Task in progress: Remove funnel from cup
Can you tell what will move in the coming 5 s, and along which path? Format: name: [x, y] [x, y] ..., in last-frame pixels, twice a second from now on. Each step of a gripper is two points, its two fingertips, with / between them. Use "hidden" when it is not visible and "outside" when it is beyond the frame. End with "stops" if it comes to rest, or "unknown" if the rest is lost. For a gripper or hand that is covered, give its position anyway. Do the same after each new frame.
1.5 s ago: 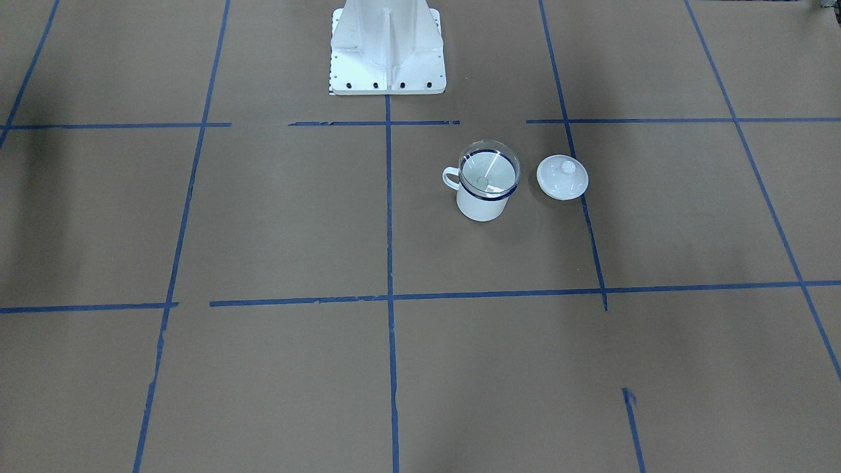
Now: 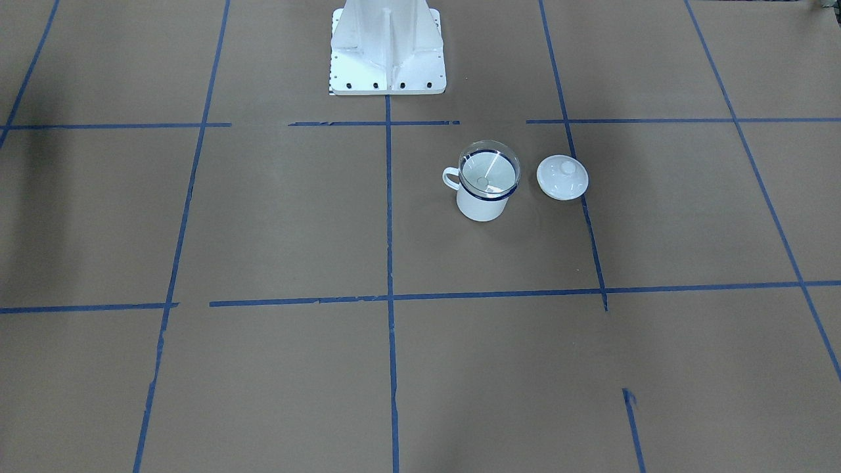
clear plastic funnel: [489, 175] [489, 175] [489, 175] [489, 175] [490, 175] [491, 175] [493, 175] [499, 226] [506, 277] [512, 329] [517, 339]
robot's left gripper: outside [826, 188]/[768, 169] [622, 186]/[574, 177] [505, 170]/[458, 170] [487, 177]/[443, 179] [471, 183]/[458, 184] [466, 166]/[464, 167] [472, 141]/[470, 141] [476, 233]/[475, 234] [506, 333]/[506, 335] [525, 359]/[524, 361]

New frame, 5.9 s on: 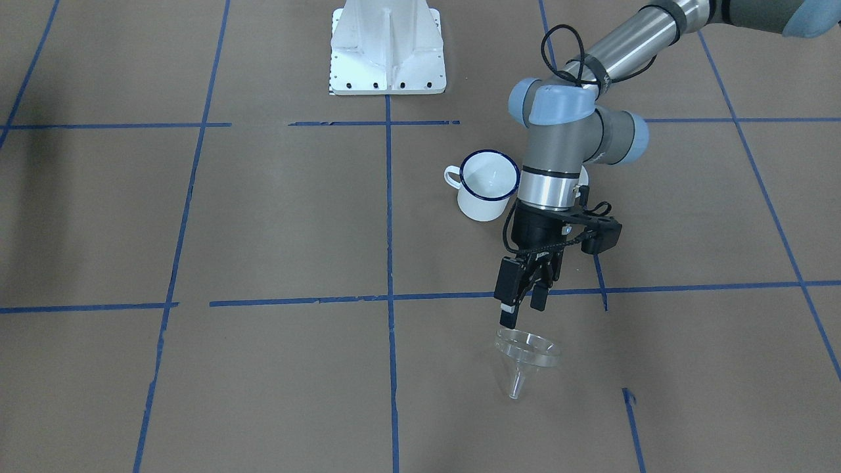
robot's left gripper: [537, 314]/[509, 330] [584, 226]/[536, 228] [653, 163]/[601, 155] [620, 168]/[575, 162] [595, 169]/[552, 164] [584, 175]/[550, 172] [584, 175]/[551, 172] [583, 176]/[553, 173] [582, 175]/[552, 173] [575, 175]/[559, 174] [584, 161]/[567, 159]

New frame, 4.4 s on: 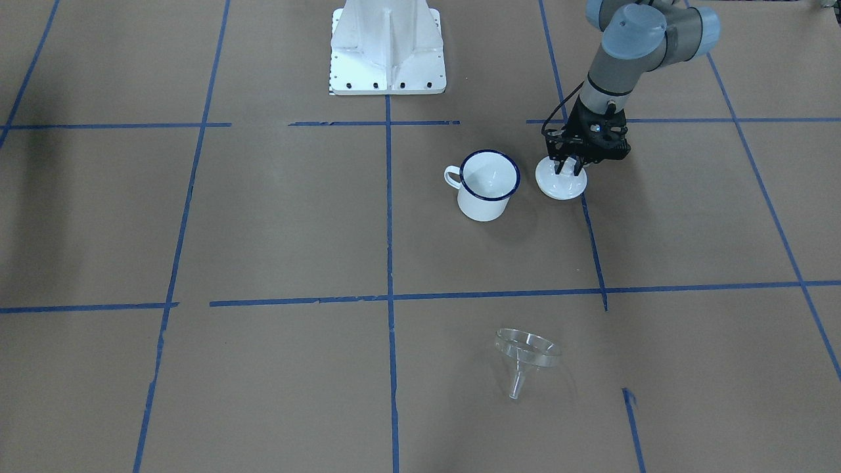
white round lid: [561, 177] [565, 171] [555, 149] [534, 154] [511, 166] [494, 173] stops
robot's left gripper: [575, 175]/[559, 174] [579, 168]/[563, 167] [580, 141]/[561, 140] [529, 158]/[510, 158] [514, 170]/[496, 170] [507, 168]/[489, 168] [504, 166]/[485, 167] [505, 168]/[487, 168] [506, 170]/[488, 170] [507, 170]/[487, 170] [531, 167]/[482, 167]

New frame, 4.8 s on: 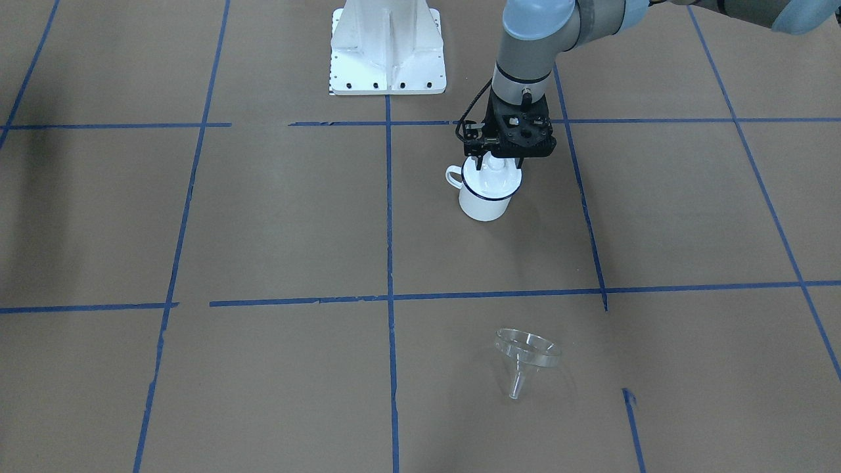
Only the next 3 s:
robot's left gripper: [518, 168]/[480, 169] [582, 180]/[529, 172] [782, 193]/[720, 177] outside outside outside outside

